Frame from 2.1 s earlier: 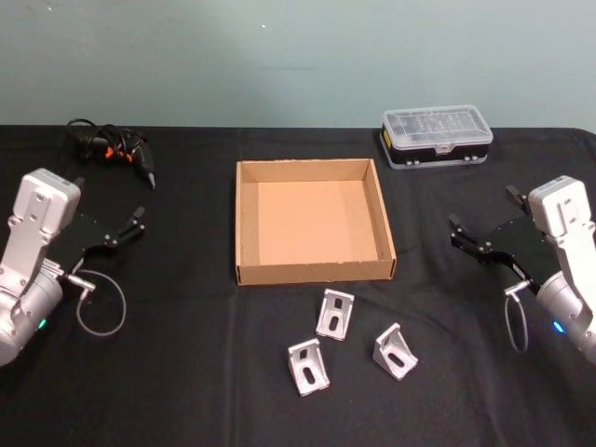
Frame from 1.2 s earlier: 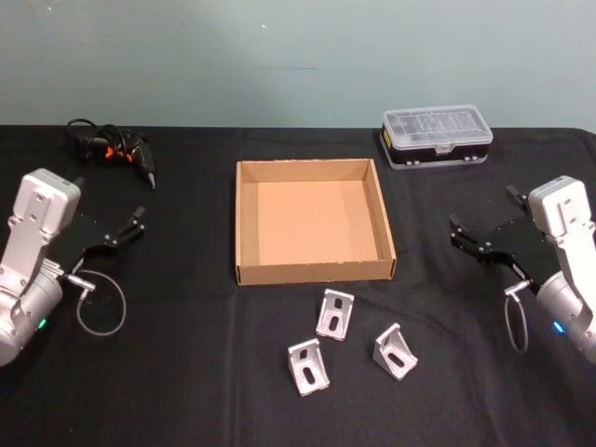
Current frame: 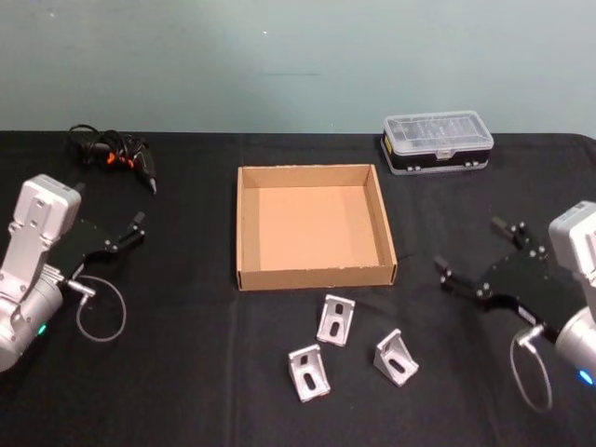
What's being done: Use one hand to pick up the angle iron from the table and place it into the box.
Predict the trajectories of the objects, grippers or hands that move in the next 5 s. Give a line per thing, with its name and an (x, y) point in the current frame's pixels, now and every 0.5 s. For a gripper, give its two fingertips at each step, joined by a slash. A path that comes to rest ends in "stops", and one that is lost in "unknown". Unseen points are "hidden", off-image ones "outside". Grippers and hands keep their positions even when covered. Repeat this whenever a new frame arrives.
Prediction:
silver angle bracket: (395, 352) (395, 352) (395, 352) (395, 352) (395, 352) (395, 352) (395, 351) (391, 335) (369, 276) (348, 217) (341, 190)
robot's right gripper: (442, 255)/(494, 219) (404, 348)/(448, 304) (381, 383)/(421, 339) (364, 376)/(405, 333) (361, 364)/(404, 325) (360, 361)/(402, 325) (367, 354)/(393, 331) (368, 338)/(388, 321) (347, 264)/(368, 248) (326, 204)/(347, 191) (318, 190)/(339, 179)

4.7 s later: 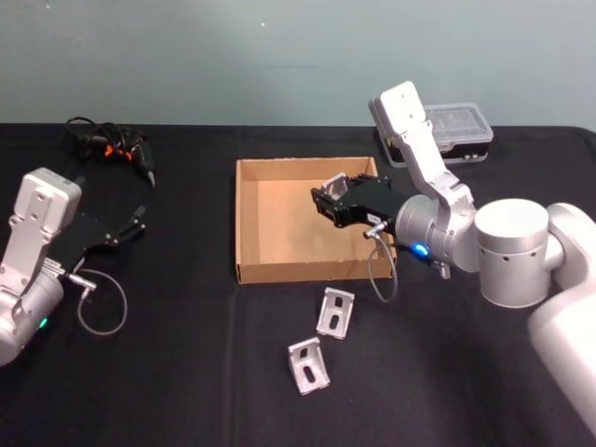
robot's right gripper: (317, 197)/(337, 184) (323, 182)/(343, 172) (324, 188)/(344, 178) (320, 189)/(340, 180) (319, 189)/(342, 178) (310, 194)/(352, 173) (315, 191)/(358, 168) (324, 213)/(367, 184) (346, 274)/(386, 240) (340, 321)/(377, 283) (326, 329)/(363, 291)

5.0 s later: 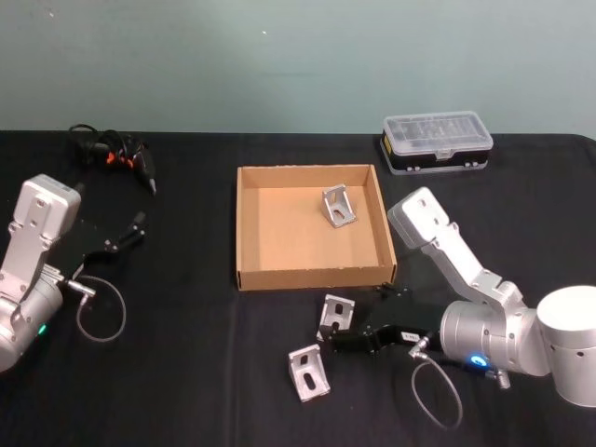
silver angle bracket: (335, 315) (335, 315) (335, 315) (327, 305) (319, 295) (307, 264) (292, 218) (286, 203) (287, 205) (295, 212) (297, 213)
robot's right gripper: (326, 329)/(363, 291) (321, 327)/(358, 290) (327, 320)/(352, 295) (338, 311)/(345, 305) (338, 306)/(342, 302) (319, 254)/(324, 250) (307, 198)/(311, 195) (296, 189)/(301, 186) (298, 193)/(303, 191) (294, 193)/(304, 188) (283, 199)/(312, 183)

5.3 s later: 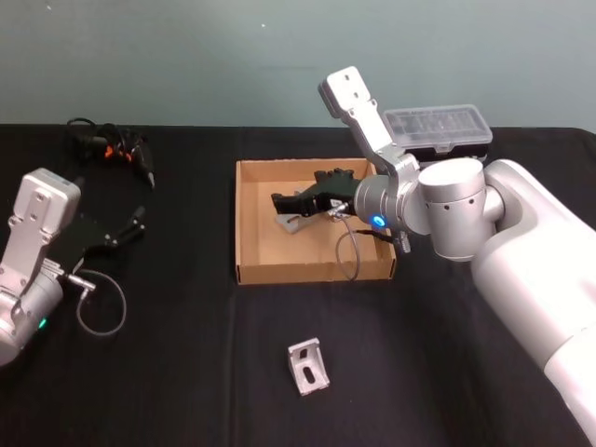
silver angle bracket: (308, 368) (308, 368) (308, 368) (308, 368) (308, 368) (308, 368) (310, 366) (315, 363) (316, 362) (315, 347) (302, 279)
robot's right gripper: (277, 202)/(316, 179) (280, 219)/(321, 189) (295, 311)/(330, 264) (287, 358)/(320, 308) (281, 368)/(314, 319) (279, 370)/(312, 321) (283, 361)/(306, 328) (293, 350)/(301, 338) (296, 347)/(300, 341) (298, 325)/(302, 320) (287, 252)/(291, 247)

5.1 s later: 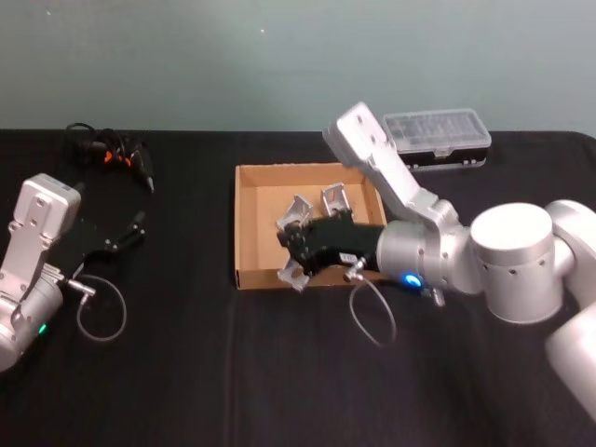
silver angle bracket: (299, 265) (308, 230) (320, 223) (324, 224) stops
robot's right gripper: (284, 237)/(288, 232) (297, 196)/(301, 192) (310, 200)/(315, 197) (312, 202)/(316, 199) (306, 204)/(319, 196) (296, 210)/(328, 190) (299, 202)/(342, 178) (344, 186)/(395, 172) (347, 190)/(399, 175) stops

